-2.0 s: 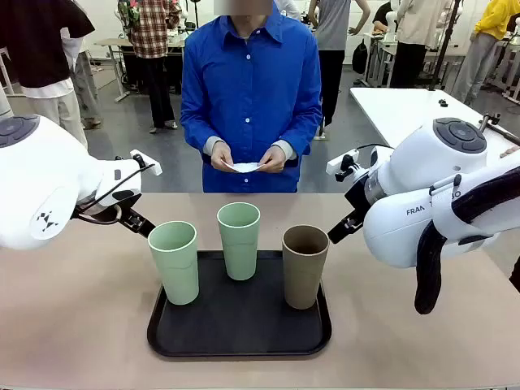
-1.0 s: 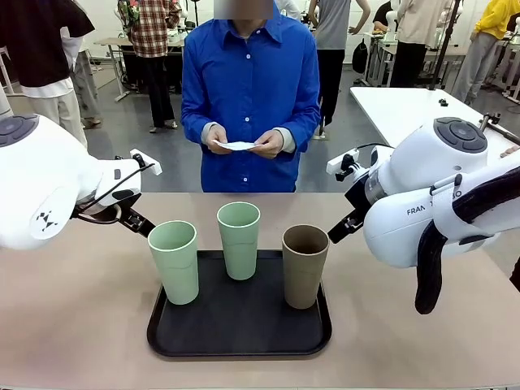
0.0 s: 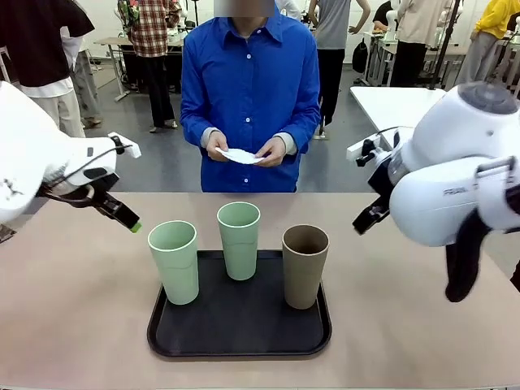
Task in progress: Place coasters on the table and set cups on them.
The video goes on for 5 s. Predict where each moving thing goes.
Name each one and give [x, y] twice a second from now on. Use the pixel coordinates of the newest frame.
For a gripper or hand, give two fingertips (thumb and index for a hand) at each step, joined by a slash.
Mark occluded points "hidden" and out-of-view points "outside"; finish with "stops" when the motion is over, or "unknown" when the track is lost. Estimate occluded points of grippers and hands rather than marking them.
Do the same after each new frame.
white scalloped coaster: [245, 158] [247, 159] [246, 158] [246, 158] [246, 158] [247, 158] [257, 162] [325, 191] [391, 223] [393, 228] [393, 231]
hand on the left: [226, 150]/[228, 158] [228, 152]/[230, 160] [227, 154]/[230, 160] [227, 154]/[230, 161] [228, 154]/[231, 161] [229, 154]/[233, 160] [230, 155]/[235, 162] [229, 155]/[239, 163] [228, 156]/[238, 163] [227, 156]/[237, 164] [225, 157]/[234, 164]
hand on the right: [258, 155]/[254, 163] [259, 157]/[256, 163] [259, 157]/[255, 163] [258, 157]/[253, 163] [259, 156]/[253, 162] [262, 156]/[256, 162] [270, 159]/[267, 166] [331, 184]/[332, 188] [360, 198]/[364, 201] [295, 170]/[292, 181] [251, 155]/[244, 168]
robot's left gripper: [135, 229]/[109, 212] [93, 244]/[69, 225] [87, 246]/[63, 225] [74, 203]/[68, 207] [21, 185]/[40, 217] [7, 205]/[16, 240] outside/[6, 242] stops
robot's right gripper: [389, 210]/[360, 230] [433, 212]/[399, 240] [439, 218]/[405, 248] [440, 225]/[413, 223] [468, 241]/[459, 205] [482, 251]/[475, 216] [495, 251]/[491, 217] stops

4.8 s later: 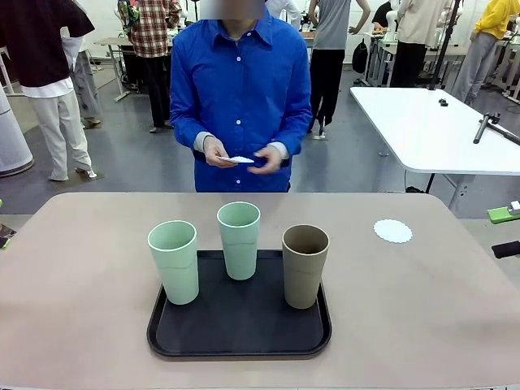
hand on the left: [227, 157]/[236, 164] [221, 158]/[229, 165] [217, 160]/[224, 166] [223, 161]/[229, 167] [230, 161]/[234, 167] [233, 160]/[235, 167] stops
hand on the right: [255, 154]/[249, 169] [244, 157]/[238, 167] [236, 160]/[229, 166] [241, 160]/[235, 167] [247, 161]/[243, 166] [249, 159]/[245, 166] [253, 159]/[247, 166] [254, 159]/[248, 166] stops
robot's right gripper: [494, 252]/[489, 218] [494, 252]/[489, 218] [494, 252]/[489, 218] [489, 245]/[484, 228] [429, 208]/[426, 216] [381, 214]/[380, 234] [381, 214]/[381, 233] [388, 199]/[396, 225] [379, 217]/[386, 242] [358, 239]/[369, 267] [346, 241]/[354, 268]

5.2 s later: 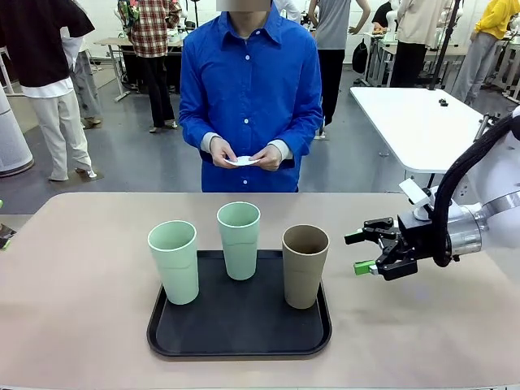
robot's right gripper: [345, 242]/[354, 269] [346, 241]/[355, 268] [332, 250]/[344, 278] [324, 257]/[338, 286] [313, 266]/[327, 294] [309, 262]/[322, 290] [305, 263]/[318, 290] [300, 263]/[313, 290] [293, 262]/[306, 289] [288, 263]/[301, 290] [280, 267]/[294, 295]

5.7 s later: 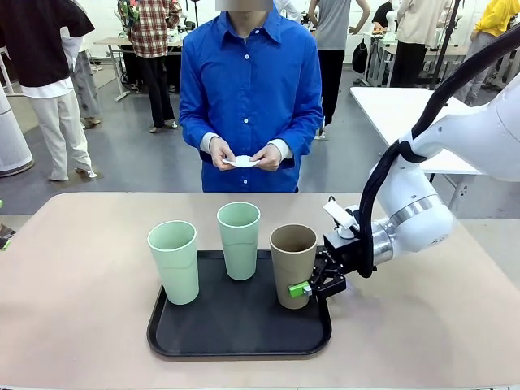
brown cup: [293, 266] [311, 215] [328, 163] [351, 141] [379, 138] [406, 134] [431, 131] [430, 130] [430, 132] [416, 160] [408, 182]
robot's right gripper: [276, 268]/[288, 292] [292, 229]/[299, 249] [313, 156]/[318, 177] [314, 152]/[319, 172] [330, 148]/[333, 166] [388, 141]/[387, 151] [414, 136]/[412, 145] [415, 135]/[412, 144] [413, 139]/[411, 147] [399, 167]/[399, 178] [392, 186]/[394, 198]

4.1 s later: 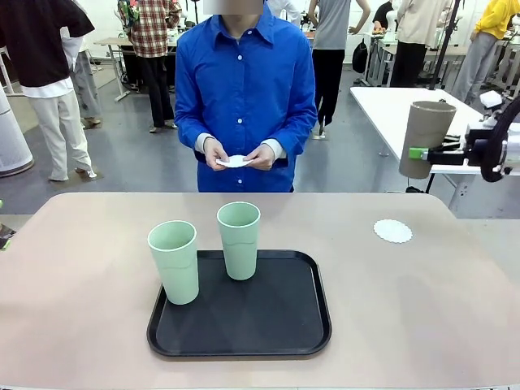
brown cup: [425, 139] [413, 165] [407, 186] [405, 194] [405, 196] [404, 196] [401, 201] [401, 202] stops
robot's right gripper: [410, 144]/[408, 153] [397, 171]/[397, 182] [391, 190]/[393, 201] [389, 198]/[394, 210] [388, 198]/[393, 211] [388, 198]/[393, 211] [385, 203]/[390, 217] [385, 206]/[390, 220] [385, 206]/[390, 220] stops

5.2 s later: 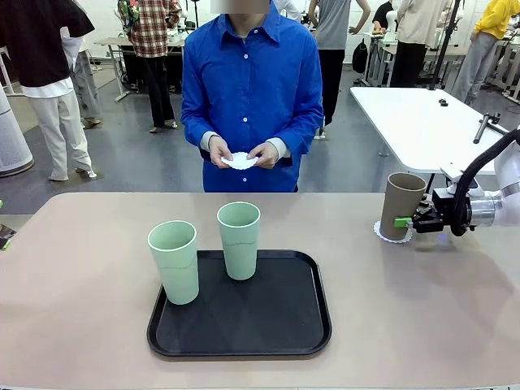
robot's right gripper: [387, 206]/[394, 222] [390, 205]/[397, 221] [390, 206]/[398, 222] [390, 209]/[400, 225] [395, 209]/[405, 224] [411, 208]/[422, 224] [436, 199]/[445, 211] [463, 190]/[466, 197] [465, 177]/[458, 184] [468, 174]/[455, 182] [470, 175]/[458, 183]

